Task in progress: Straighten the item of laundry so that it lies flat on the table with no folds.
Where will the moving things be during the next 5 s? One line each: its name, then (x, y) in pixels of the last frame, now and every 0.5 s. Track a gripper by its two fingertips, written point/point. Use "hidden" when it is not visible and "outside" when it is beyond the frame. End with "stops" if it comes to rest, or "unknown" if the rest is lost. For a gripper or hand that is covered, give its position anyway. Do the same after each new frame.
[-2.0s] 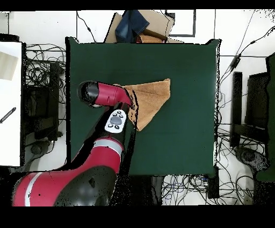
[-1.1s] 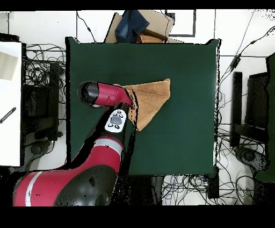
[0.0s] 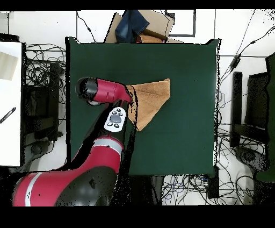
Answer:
gripper: (102, 92)/(110, 94) (102, 90)/(110, 92) (102, 90)/(110, 92) (102, 90)/(110, 92) (104, 90)/(111, 91) (108, 88)/(116, 90) (113, 85)/(119, 87) (117, 78)/(117, 78) stops

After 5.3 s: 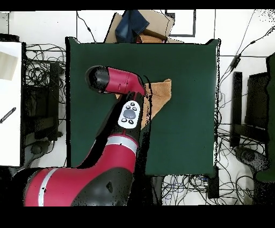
gripper: (116, 78)/(116, 78) (114, 77)/(114, 77) (114, 77)/(114, 77) (114, 77)/(114, 77) (114, 77)/(114, 77) (115, 76)/(115, 76) (115, 74)/(115, 74) (115, 73)/(115, 73) (115, 73)/(115, 73) (115, 72)/(118, 72) (115, 70)/(123, 72)

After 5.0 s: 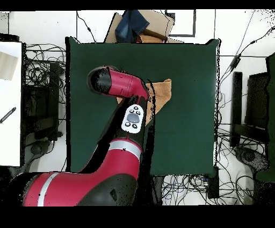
tan towel: (142, 100) (142, 100) (142, 100) (142, 100) (142, 100) (142, 100) (142, 100) (142, 101) (147, 104) stops
gripper: (115, 70)/(123, 72) (116, 71)/(124, 73) (115, 72)/(123, 74) (111, 74)/(118, 76) (109, 80)/(117, 82) (109, 80)/(117, 82) (109, 80)/(116, 83) (111, 84)/(119, 87) (118, 88)/(126, 90) stops

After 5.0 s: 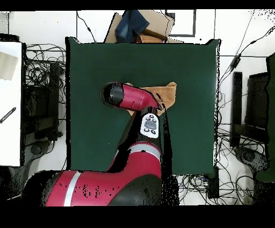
tan towel: (147, 104) (147, 104) (147, 104) (147, 104) (147, 104) (147, 104) (151, 105) (157, 108) (160, 109) stops
gripper: (119, 87)/(127, 89) (122, 86)/(130, 88) (115, 84)/(123, 86) (110, 83)/(118, 84) (112, 84)/(120, 86) (115, 88)/(122, 89) (122, 89)/(130, 91) (137, 93)/(144, 95) (141, 93)/(148, 95) (135, 92)/(143, 94) (125, 93)/(133, 94)

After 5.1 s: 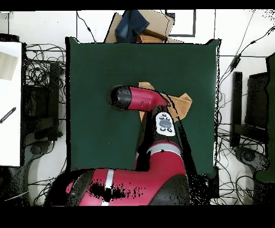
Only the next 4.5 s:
gripper: (121, 92)/(129, 93) (116, 92)/(124, 93) (119, 87)/(127, 88) (121, 86)/(129, 87) (120, 86)/(128, 87) (119, 87)/(128, 88) (119, 89)/(128, 90) (120, 89)/(128, 90) (121, 84)/(129, 85) (125, 81)/(133, 82)

